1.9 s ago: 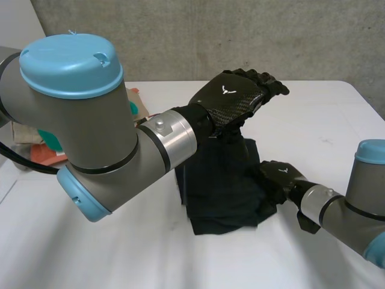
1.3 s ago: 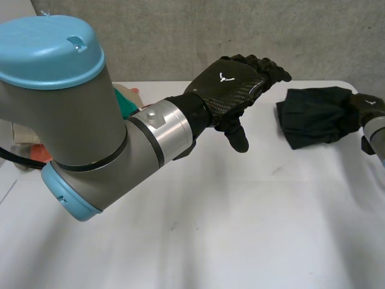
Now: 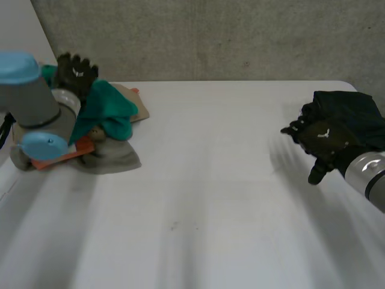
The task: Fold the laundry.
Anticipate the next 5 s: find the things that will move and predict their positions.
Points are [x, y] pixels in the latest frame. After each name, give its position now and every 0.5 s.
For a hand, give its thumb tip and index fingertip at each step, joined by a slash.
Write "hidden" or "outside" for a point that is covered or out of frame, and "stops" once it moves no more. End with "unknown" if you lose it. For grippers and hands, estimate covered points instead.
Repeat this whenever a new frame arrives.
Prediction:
green towel: [86, 108] [156, 144] [225, 180] [240, 187] [248, 149] [255, 104] [243, 135] [232, 167] [235, 166] [238, 180] [239, 127]
left robot hand: [81, 108]/[95, 67] [138, 135]/[157, 89] [195, 163]/[219, 110] [198, 181]/[213, 146] [187, 135]/[193, 113] [177, 83]/[183, 54] [174, 159]/[186, 122] [170, 235]/[188, 190] [167, 203]/[180, 174] [152, 178]/[162, 159] [126, 114]/[133, 94]
right robot hand: [313, 182]/[282, 131] [317, 178]/[291, 125] [322, 174]/[299, 120] [298, 185]/[283, 150] [306, 142]/[296, 122] [339, 75]/[331, 58] [324, 105]/[315, 88] [309, 134]/[299, 117] [314, 140]/[301, 122] [332, 142]/[317, 125] [364, 93]/[353, 76]

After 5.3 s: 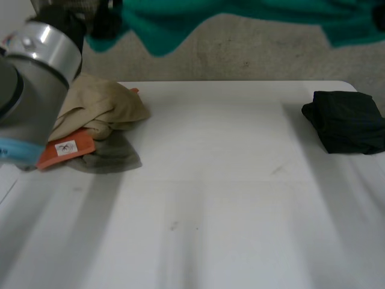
green towel: [241, 12] [229, 172] [221, 187] [221, 187] [220, 187] [214, 179] [218, 170] [228, 129] [225, 89] [216, 124] [207, 143]
left robot hand: [114, 30]/[119, 9] [129, 129]/[136, 110] [143, 177]/[157, 145] [154, 202]/[169, 174] [166, 184]/[176, 166] [163, 151]/[171, 135] [148, 134]/[155, 118] [129, 86]/[136, 72] [125, 57]/[134, 42] [125, 146]/[136, 125] [113, 180]/[122, 161]
right robot hand: [378, 23]/[374, 6] [333, 117]/[322, 102] [328, 160]/[311, 127] [328, 201]/[305, 158] [297, 212]/[278, 163] [298, 181]/[289, 147] [339, 143]/[333, 129] [372, 79]/[362, 67] [354, 50]/[346, 39] [325, 135]/[313, 119] [324, 169]/[311, 153]

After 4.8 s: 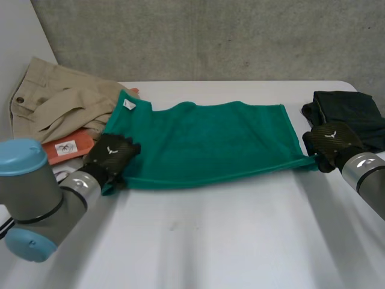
green towel: [208, 144] [206, 141] [221, 185] [227, 177] [227, 169] [227, 169] [227, 169] [242, 171] [259, 175] [264, 178] [214, 179]
left robot hand: [122, 184]/[134, 161] [99, 176]/[105, 160] [83, 245]/[102, 217] [107, 175]/[120, 156] [131, 152]/[146, 117] [141, 167]/[159, 117] [139, 170]/[158, 117] [137, 168]/[155, 113] [134, 165]/[152, 107] [131, 163]/[149, 103] [125, 166]/[143, 104]
right robot hand: [323, 169]/[310, 152] [327, 170]/[314, 154] [370, 221]/[354, 204] [345, 167]/[330, 151] [327, 143]/[310, 106] [341, 183]/[328, 155] [377, 186]/[367, 159] [380, 171]/[370, 148] [373, 156]/[364, 137] [342, 153]/[327, 132] [209, 199]/[172, 154]

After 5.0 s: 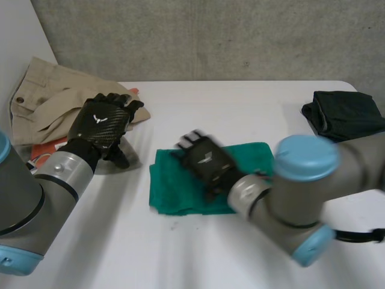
green towel: [214, 179] [211, 183] [208, 186] [206, 189] [206, 190] [204, 186] [216, 163] [312, 119] [351, 102] [351, 104] [352, 105]
khaki trousers: [75, 103] [75, 103] [75, 103] [75, 103] [75, 103] [75, 103] [75, 103] [75, 103] [81, 99] [90, 92] [99, 85]
left robot hand: [125, 166]/[143, 104] [148, 161]/[164, 99] [171, 156]/[186, 94] [182, 168]/[193, 108] [183, 190]/[194, 133] [207, 156]/[244, 96] [205, 160]/[241, 101] [200, 148]/[236, 85] [180, 126]/[210, 71] [149, 98]/[170, 56] [118, 69]/[130, 42]
right robot hand: [209, 199]/[172, 154] [220, 188]/[189, 138] [230, 178]/[207, 122] [238, 180]/[218, 124] [239, 203]/[216, 154] [224, 225]/[197, 178] [240, 185]/[225, 161] [334, 137]/[325, 113] [356, 129]/[344, 99] [330, 147]/[311, 108] [305, 165]/[277, 118]

